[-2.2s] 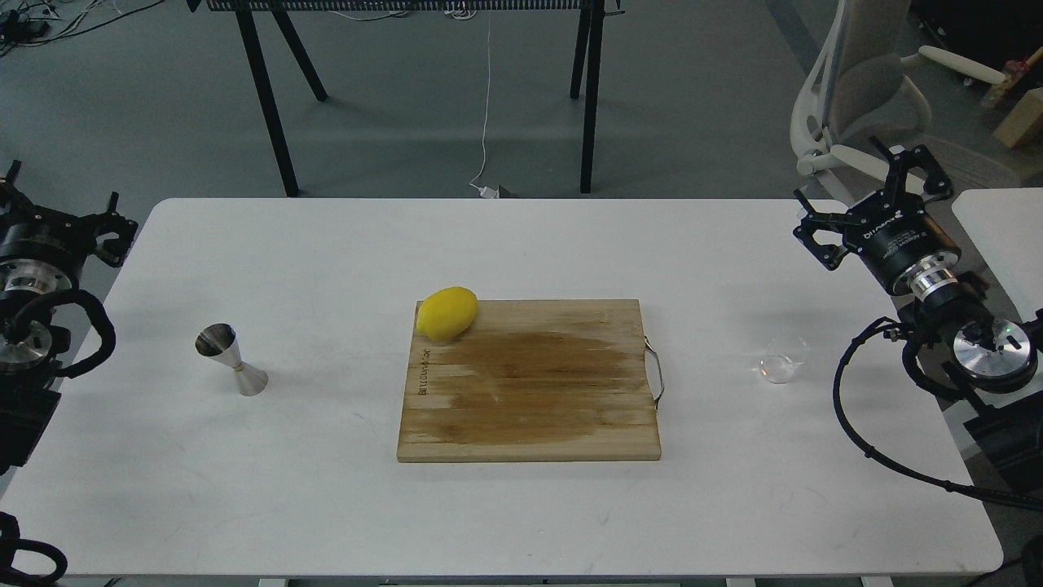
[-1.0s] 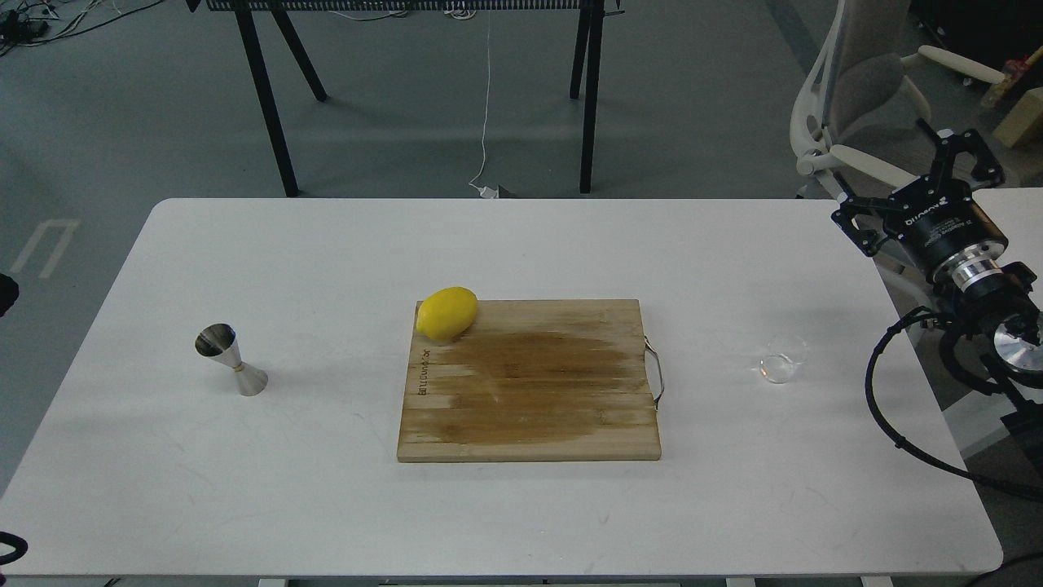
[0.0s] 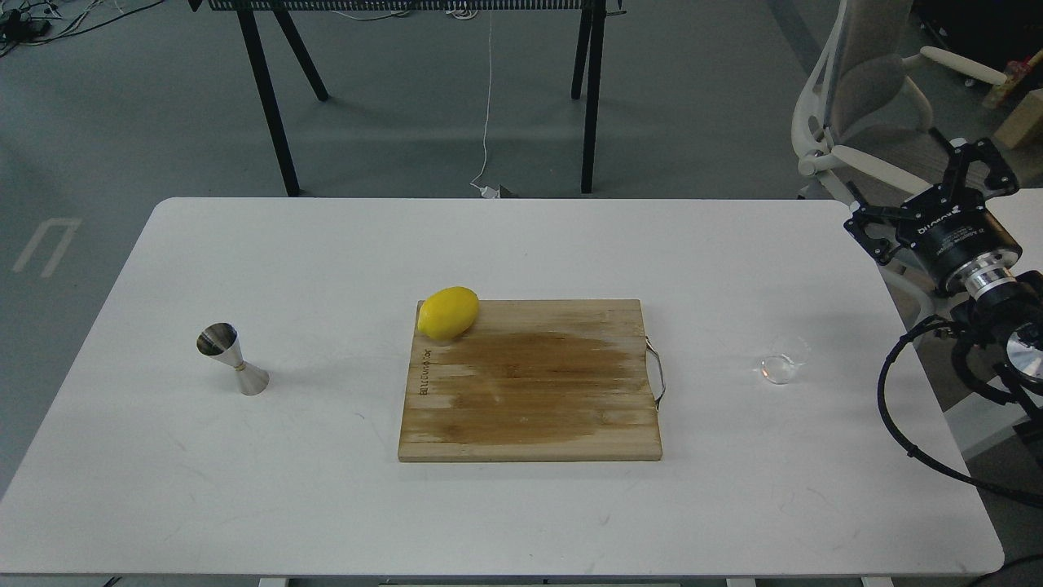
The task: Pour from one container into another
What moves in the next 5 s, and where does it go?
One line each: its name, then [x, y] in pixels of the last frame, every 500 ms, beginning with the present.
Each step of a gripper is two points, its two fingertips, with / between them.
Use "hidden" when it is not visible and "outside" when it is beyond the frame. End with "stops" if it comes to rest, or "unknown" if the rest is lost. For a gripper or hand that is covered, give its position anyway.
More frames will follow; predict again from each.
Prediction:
steel jigger: [231, 359] [231, 359] [231, 359] [231, 359] [231, 359] [231, 359] [231, 359] [231, 359] [231, 359] [229, 354] [226, 261]
robot's left gripper: outside [51, 15]/[9, 63] [97, 9]/[5, 12] [138, 134]/[46, 131] [158, 275]/[74, 274] [216, 357]/[140, 356] [245, 394]/[177, 396] [267, 363]/[202, 363] [281, 350]/[227, 351] [244, 339]/[241, 339] [235, 270]/[232, 270]
robot's right gripper: [933, 132]/[857, 180] [935, 142]/[859, 189] [935, 146]/[859, 193] [934, 158]/[860, 204] [939, 175]/[865, 220] [938, 177]/[865, 222] [938, 177]/[865, 221] [946, 175]/[872, 220] [946, 179]/[873, 224] stops

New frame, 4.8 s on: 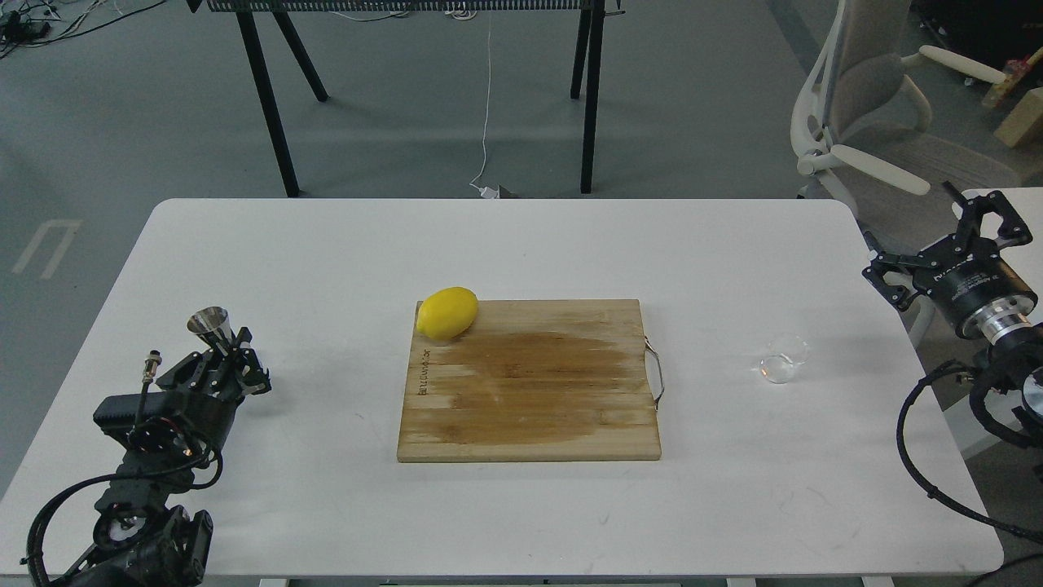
steel jigger: [225, 344] [233, 90] [310, 125] [347, 193] [406, 148] [539, 239] [538, 283] [512, 336] [507, 357] [507, 361] [507, 366]
robot's left gripper: [238, 327]/[236, 327] [247, 66]/[240, 65] [331, 115]/[325, 114] [369, 185]/[364, 186] [429, 131]/[423, 130] [561, 218]/[556, 214] [571, 272]/[568, 268] [540, 330]/[536, 326] [540, 347]/[524, 331] stops
robot's right gripper: [948, 186]/[874, 231] [949, 181]/[876, 226] [951, 197]/[879, 241] [954, 205]/[883, 249] [939, 212]/[871, 256] [939, 209]/[871, 253] [933, 211]/[865, 255] [921, 215]/[854, 258] stops

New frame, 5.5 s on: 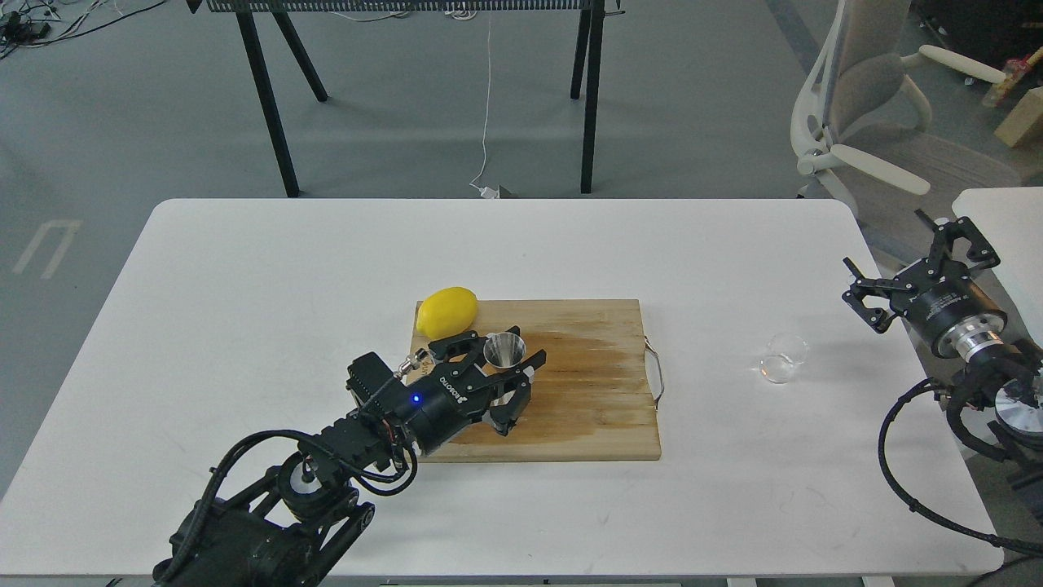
robot's left gripper: [542, 354]/[518, 331] [542, 359]/[516, 334] [546, 367]/[507, 330] [549, 368]/[507, 328] [550, 358]/[507, 316] [517, 288]/[468, 255] [251, 41]/[200, 63] [141, 117]/[134, 169] [75, 135]/[71, 192] [18, 140]/[23, 201] [61, 237]/[68, 294]
robot's right gripper: [920, 214]/[853, 257] [920, 214]/[853, 257] [920, 215]/[853, 258] [920, 215]/[853, 258] [920, 215]/[853, 258] [920, 214]/[853, 257] [916, 210]/[849, 253] [906, 177]/[836, 223] [917, 217]/[845, 257] [938, 288]/[868, 329] [865, 347]/[803, 375]

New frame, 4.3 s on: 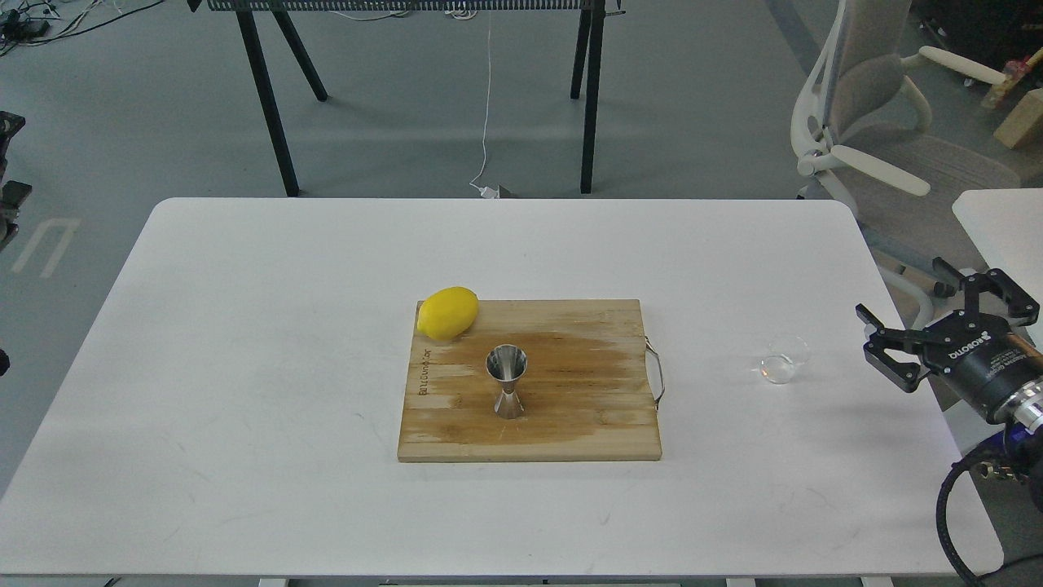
small clear glass cup: [781, 359] [781, 359] [781, 359] [781, 359] [781, 359] [781, 359] [778, 348] [762, 323] [744, 298] [632, 281] [547, 285]
robot's left gripper: [11, 121]/[15, 183] [43, 225]/[51, 283] [79, 246]/[85, 302] [82, 256]/[87, 312] [93, 266]/[98, 321] [100, 267]/[105, 323] [112, 270]/[116, 325] [109, 275]/[114, 330] stops
robot's right gripper: [937, 263]/[865, 304] [885, 334]/[821, 365] [853, 366]/[792, 387] [830, 362]/[770, 379] [822, 355]/[765, 368] [808, 355]/[765, 365] [797, 357]/[767, 364] [792, 354]/[767, 361] [756, 301]/[731, 313] [654, 239]/[633, 267] [548, 260]/[543, 293]

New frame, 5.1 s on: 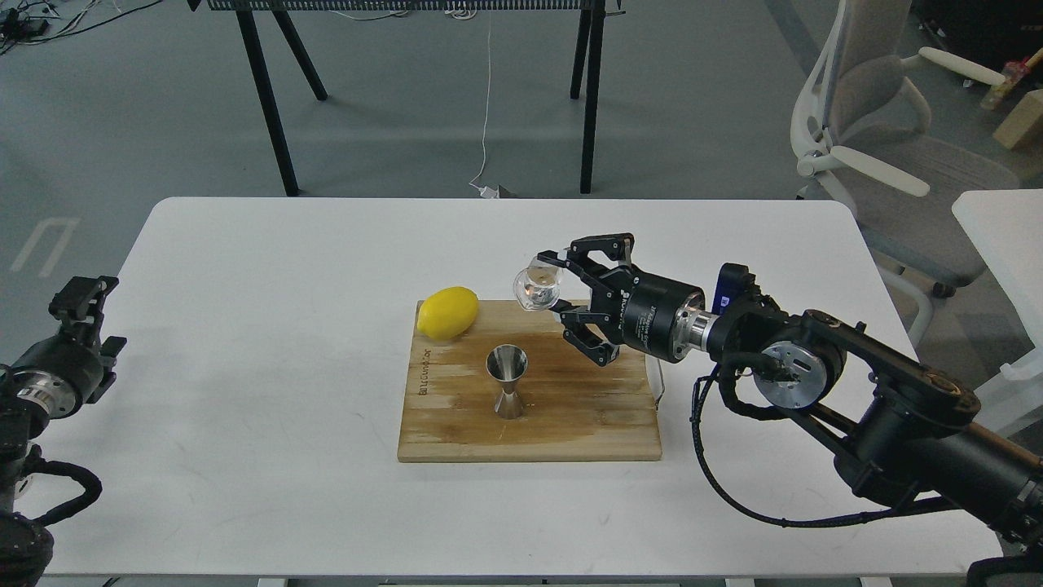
small clear glass cup: [538, 287] [525, 307] [510, 320] [502, 324] [497, 317] [497, 324] stops
robot's left gripper: [107, 282]/[113, 337] [111, 283]/[117, 337] [113, 283]/[119, 338] [113, 284]/[119, 338] [114, 284]/[120, 338] [113, 283]/[120, 338] [117, 284]/[124, 338] [117, 284]/[124, 338] [66, 296]/[88, 350] stops
robot's right gripper: [544, 259]/[541, 291] [523, 277]/[529, 306] [505, 292]/[516, 319] [496, 296]/[510, 320] [490, 285]/[505, 309] [488, 295]/[505, 318] [486, 298]/[504, 319] [478, 304]/[497, 323] [483, 301]/[503, 320] stops

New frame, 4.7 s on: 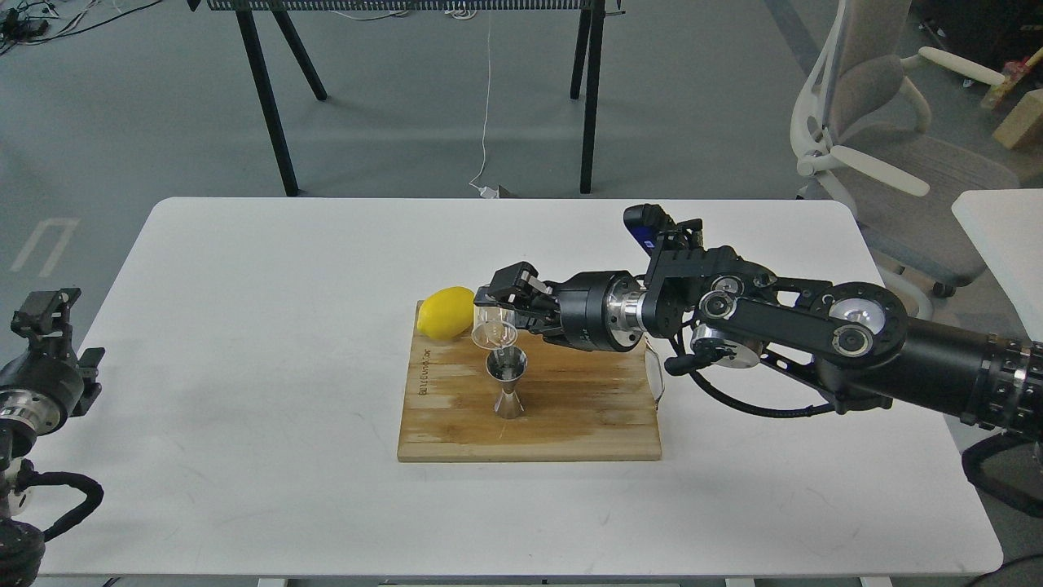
small clear glass cup: [494, 326] [495, 328] [496, 330] [499, 333] [523, 313] [568, 264] [627, 226] [795, 279] [811, 327] [788, 350] [780, 357]
robot's left gripper: [69, 294]/[90, 348] [72, 292]/[93, 346] [74, 291]/[95, 346] [75, 291]/[96, 346] [75, 291]/[96, 346] [75, 290]/[96, 344] [85, 291]/[106, 345] [97, 295]/[117, 349] [101, 294]/[122, 347] [105, 294]/[126, 348] [109, 290]/[130, 344]
robot's right gripper: [481, 296]/[501, 314] [479, 298]/[501, 314] [479, 303]/[502, 317] [481, 308]/[505, 319] [479, 313]/[504, 322] [471, 255]/[486, 282] [638, 197]/[615, 225] [814, 274]/[783, 283] [818, 331]/[790, 336] [793, 352]/[766, 354] [788, 357]/[758, 360]

